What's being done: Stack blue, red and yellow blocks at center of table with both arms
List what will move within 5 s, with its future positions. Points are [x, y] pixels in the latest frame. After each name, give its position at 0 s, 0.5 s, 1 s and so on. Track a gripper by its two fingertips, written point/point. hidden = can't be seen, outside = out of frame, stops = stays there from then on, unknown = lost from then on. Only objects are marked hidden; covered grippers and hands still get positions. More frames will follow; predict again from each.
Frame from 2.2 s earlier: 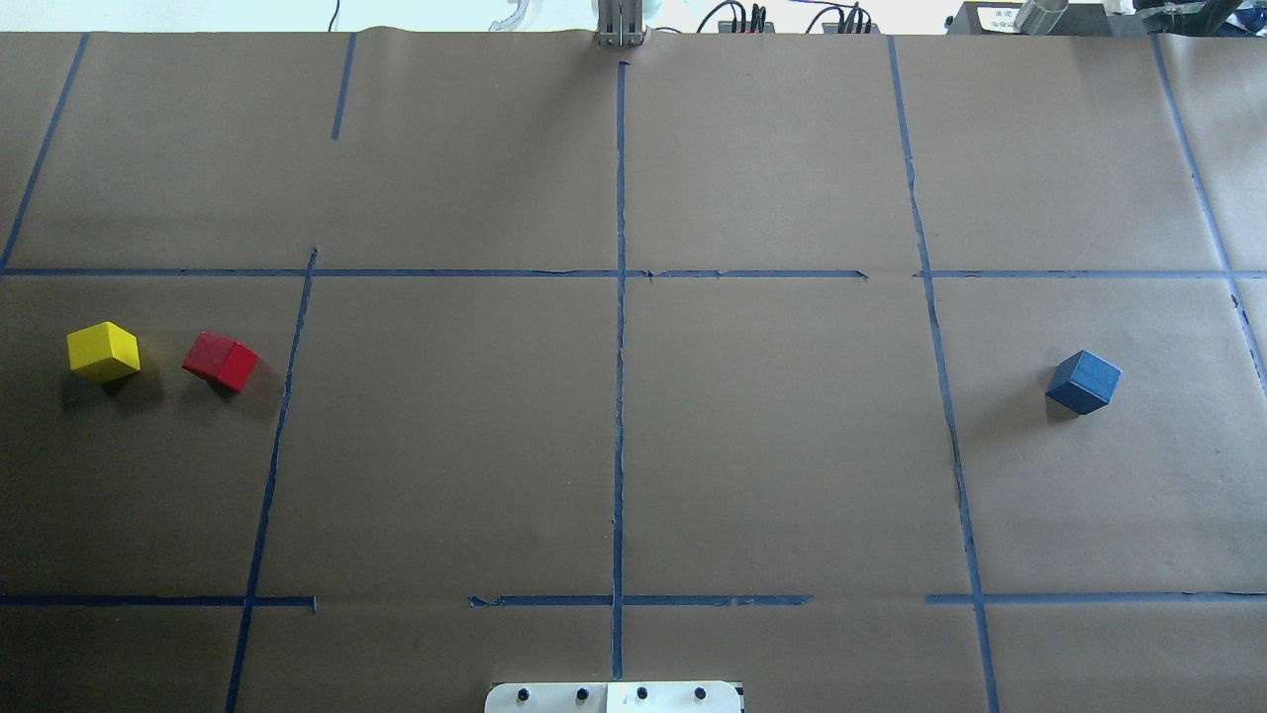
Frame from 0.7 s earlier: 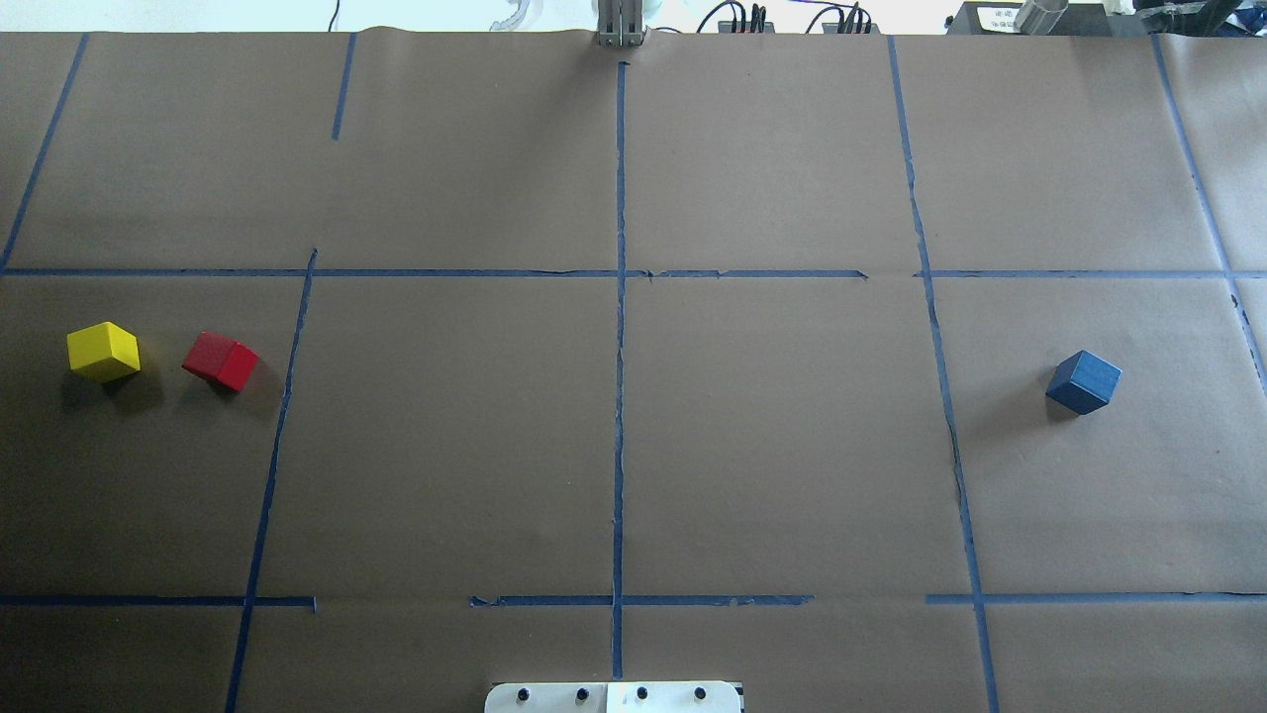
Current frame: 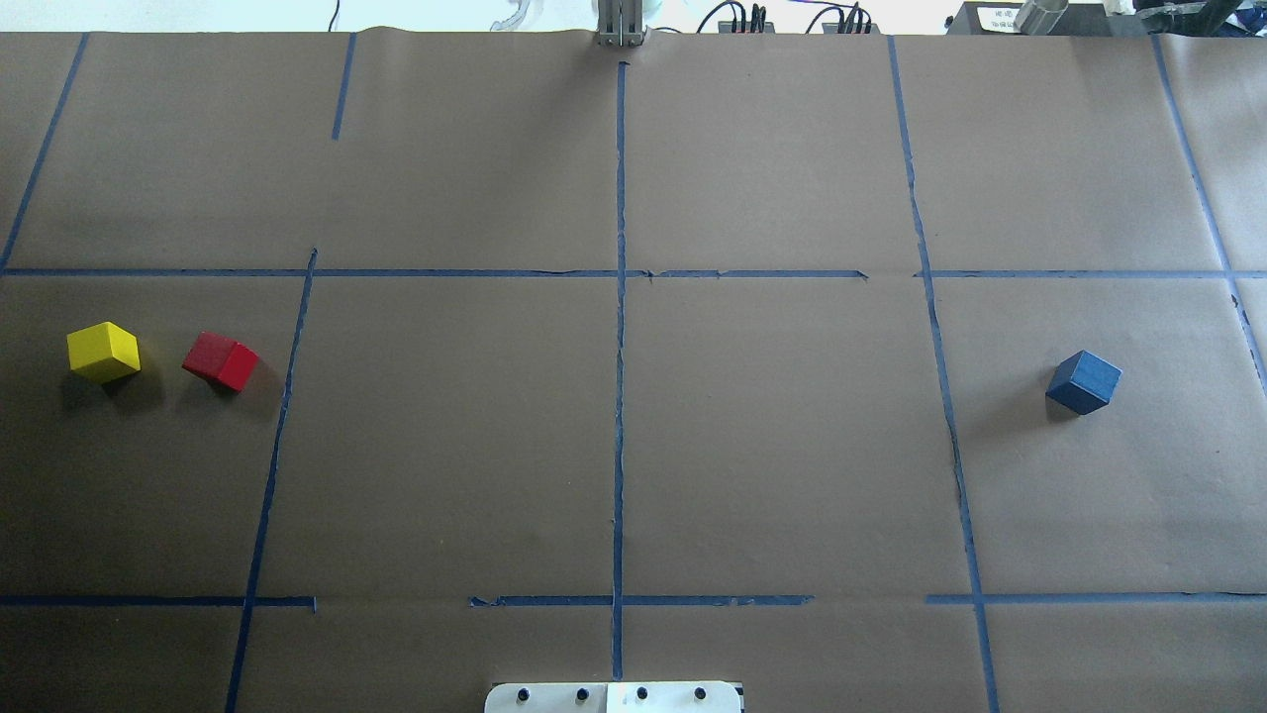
blue block: [1083, 382] [1083, 382] [1083, 382] [1083, 382] [1083, 382] [1083, 382] [1027, 358] [880, 357] [739, 395] [686, 402] [633, 410]
robot's right gripper: outside [1154, 343]/[1230, 341] [1097, 346]/[1173, 363] [1069, 365]/[1144, 386] [1048, 378]/[1122, 398] [1059, 379]/[1113, 394] [1015, 349]/[1057, 361] [838, 361]/[881, 367] [660, 413]/[704, 416] [605, 411]/[647, 414] [600, 411]/[643, 413]

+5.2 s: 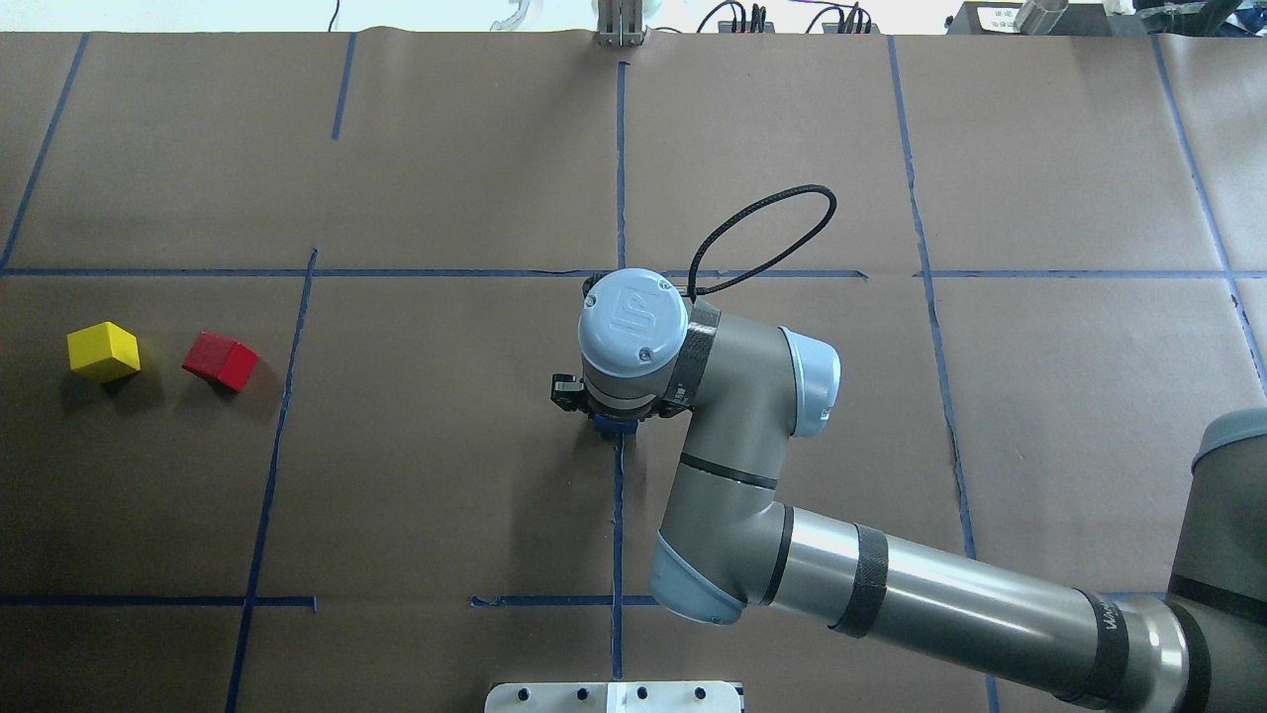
red block: [220, 360] [220, 360] [220, 360] [220, 360] [220, 360] [222, 360] [230, 358] [311, 313] [420, 317] [511, 352] [602, 386]
robot's left gripper: outside outside outside/[46, 347] [137, 353]/[199, 377] [165, 360]/[225, 387] [186, 357]/[245, 384] [207, 357]/[250, 377] [306, 317]/[348, 328] [468, 345]/[514, 353] [561, 379]/[608, 385] [581, 392]/[627, 396]
robot's right gripper: [593, 408]/[641, 411] [603, 373]/[680, 381] [752, 323]/[832, 340] [823, 325]/[902, 338] [861, 328]/[940, 339] [880, 330]/[959, 339] [882, 331]/[961, 340] [900, 333]/[979, 341] [962, 326]/[1043, 333] [984, 328]/[1066, 333] [986, 330]/[1069, 335]

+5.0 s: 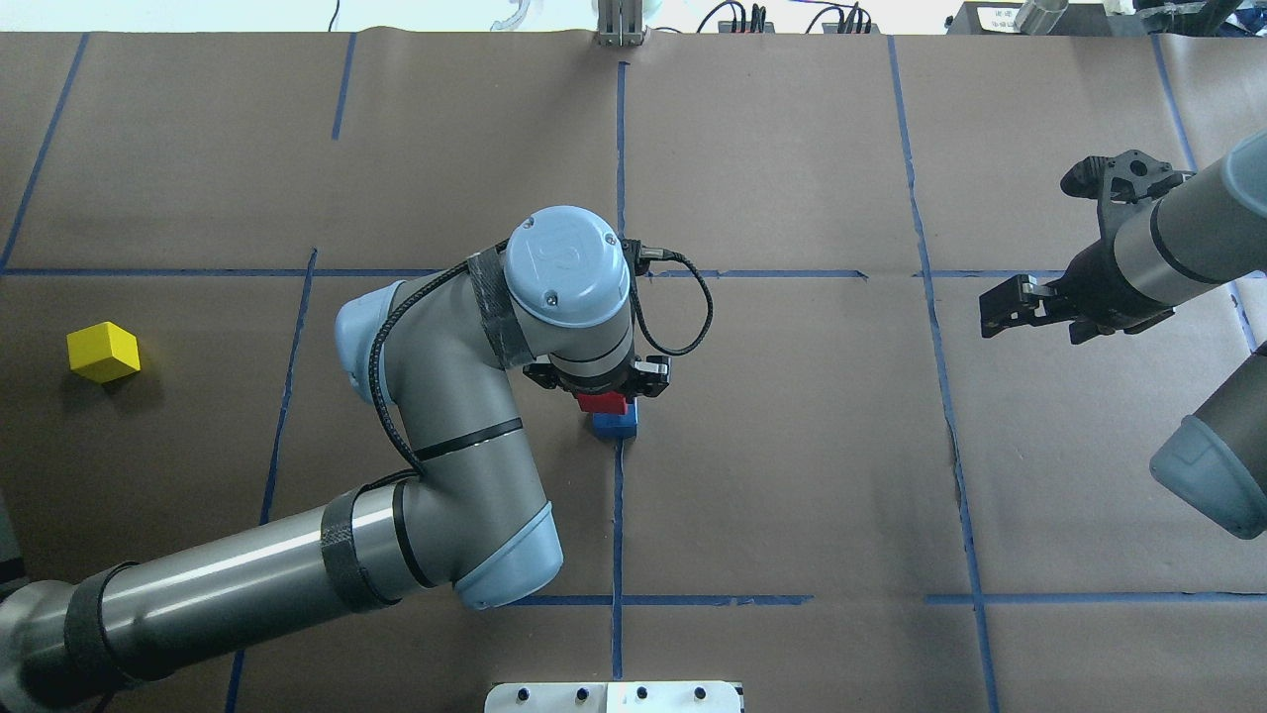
robot's left gripper: [581, 392]/[627, 396] [594, 407]/[640, 407] [593, 409]/[639, 409] [593, 410]/[639, 410] [583, 410]/[651, 409] [576, 390]/[657, 388] [452, 327]/[539, 334] [245, 305]/[326, 321] [50, 336]/[131, 344] outside/[78, 341] [21, 337]/[98, 325]
robot's right gripper: [986, 330]/[1069, 335] [988, 331]/[1070, 336] [987, 331]/[1069, 336] [987, 332]/[1068, 337] [985, 332]/[1067, 337] [983, 331]/[1065, 336] [1020, 304]/[1102, 313] [1104, 280]/[1184, 290] [1123, 277]/[1206, 286] [1117, 277]/[1198, 284] [1110, 276]/[1188, 283]

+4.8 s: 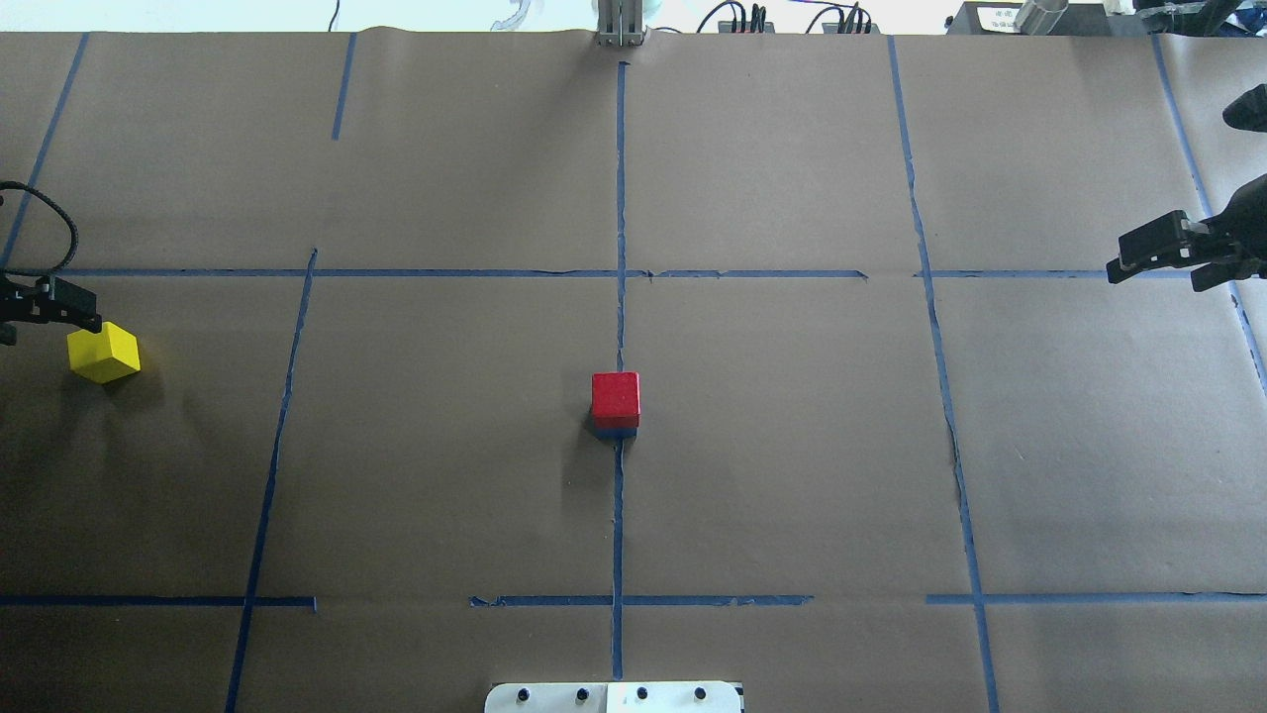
yellow block: [103, 351] [103, 351] [103, 351] [107, 349] [118, 344] [129, 339] [333, 316] [495, 339] [581, 355] [607, 370] [616, 382]
robot's left gripper: [15, 338]/[94, 327] [29, 337]/[105, 323] [45, 331]/[119, 314] [64, 348]/[137, 332] [78, 359]/[138, 347] [125, 334]/[168, 327] [333, 313]/[377, 311] [502, 346]/[550, 348] [563, 356]/[613, 360] [584, 370]/[633, 373] [593, 389]/[642, 388]
robot's right gripper: [1112, 276]/[1192, 283] [1107, 276]/[1185, 283] [1106, 276]/[1184, 283] [1105, 279]/[1182, 286] [1103, 281]/[1179, 288] [1104, 284]/[1180, 292] [1103, 291]/[1178, 300] [1105, 297]/[1179, 306] stops

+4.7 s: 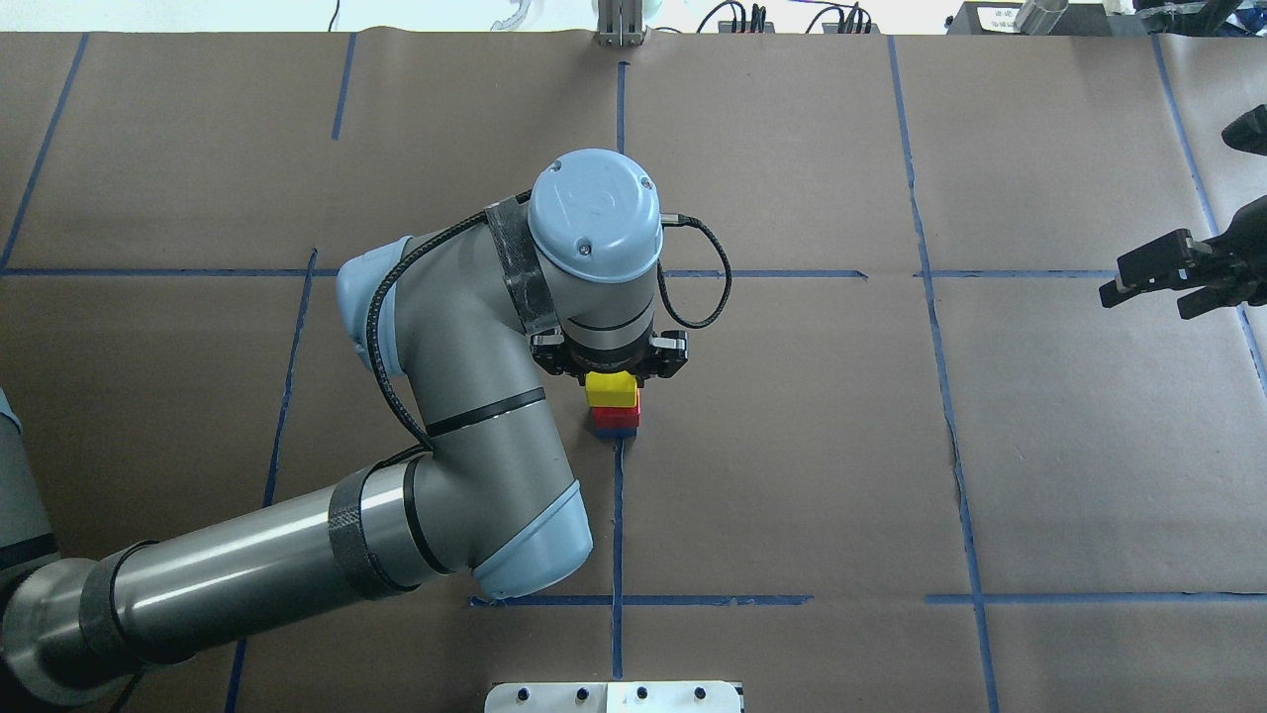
robot's left gripper: [587, 378]/[636, 380] [594, 390]/[643, 388] [591, 386]/[640, 385] [590, 385]/[640, 384] [576, 381]/[660, 379] [522, 352]/[611, 350] [338, 307]/[423, 329] [46, 277]/[121, 313] outside outside outside
robot's right gripper: [1105, 300]/[1178, 310] [1105, 300]/[1179, 310] [1105, 300]/[1179, 310] [1105, 300]/[1179, 310] [1106, 301]/[1180, 311] [1110, 302]/[1184, 312] [1160, 283]/[1236, 292] outside outside outside outside

